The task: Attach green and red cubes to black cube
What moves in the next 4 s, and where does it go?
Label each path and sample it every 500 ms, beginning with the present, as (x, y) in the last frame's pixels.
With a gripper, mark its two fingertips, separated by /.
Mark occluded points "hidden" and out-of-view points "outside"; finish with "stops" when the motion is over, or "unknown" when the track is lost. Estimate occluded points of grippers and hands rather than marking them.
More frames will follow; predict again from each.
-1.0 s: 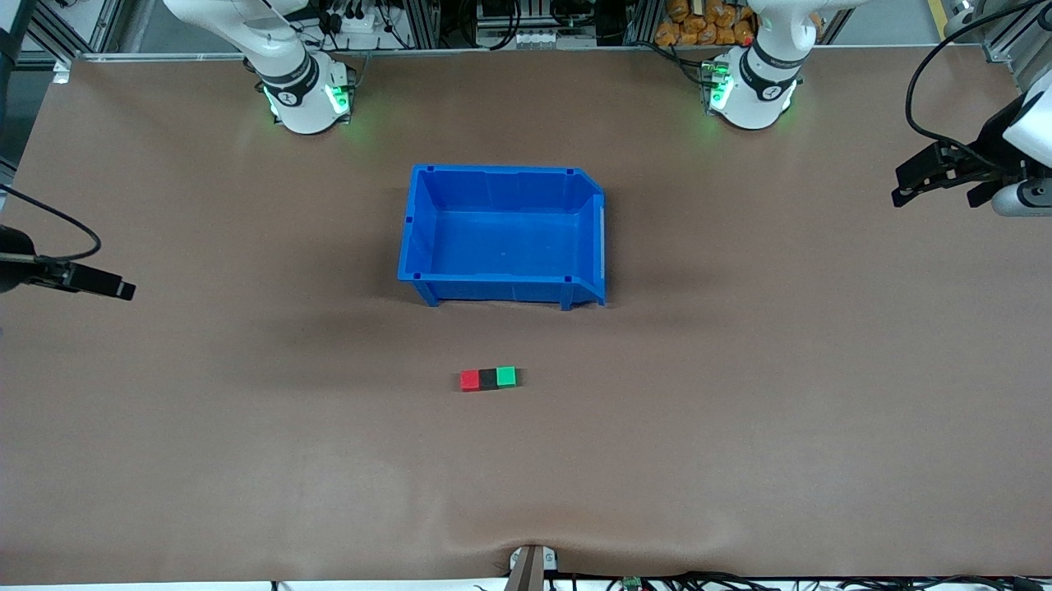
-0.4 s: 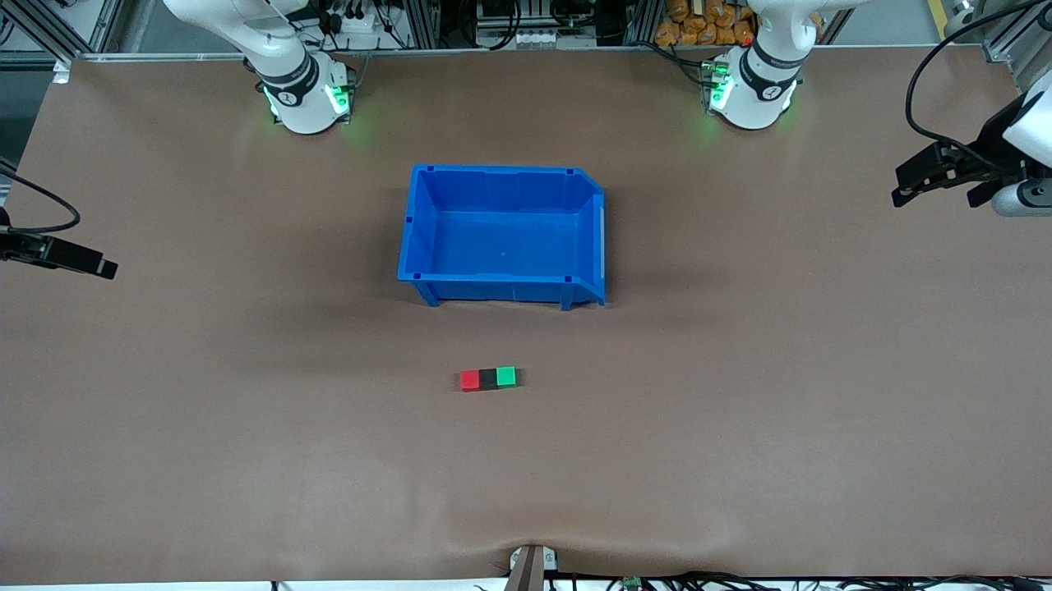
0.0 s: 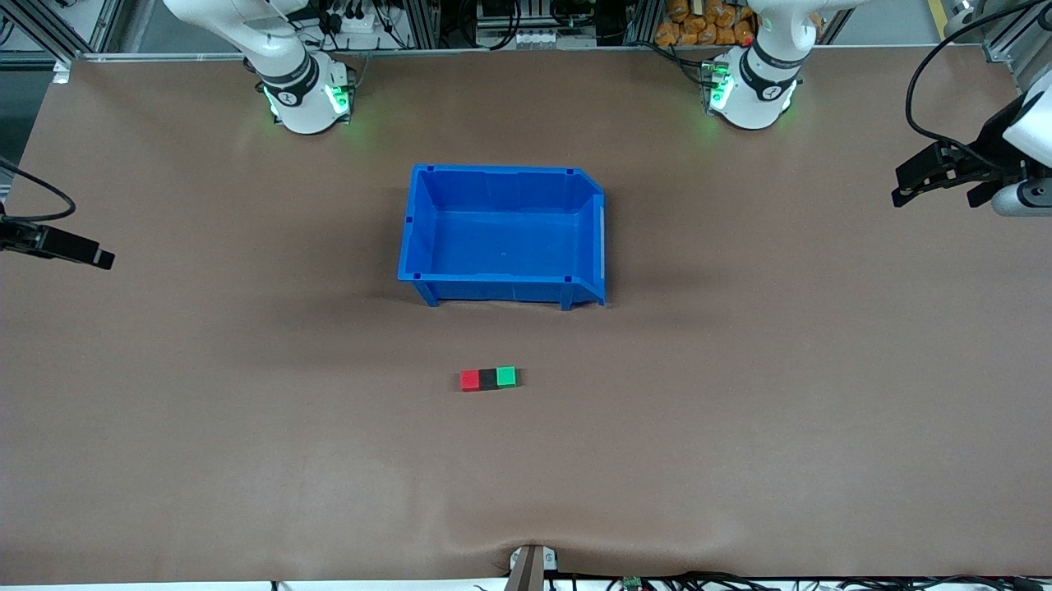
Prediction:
left gripper: (112, 263)/(112, 258) (99, 241)/(100, 237) (102, 232)/(103, 227) (105, 223)/(106, 218) (101, 220)/(103, 215) (106, 212)/(97, 195) (103, 208)/(92, 188) stops

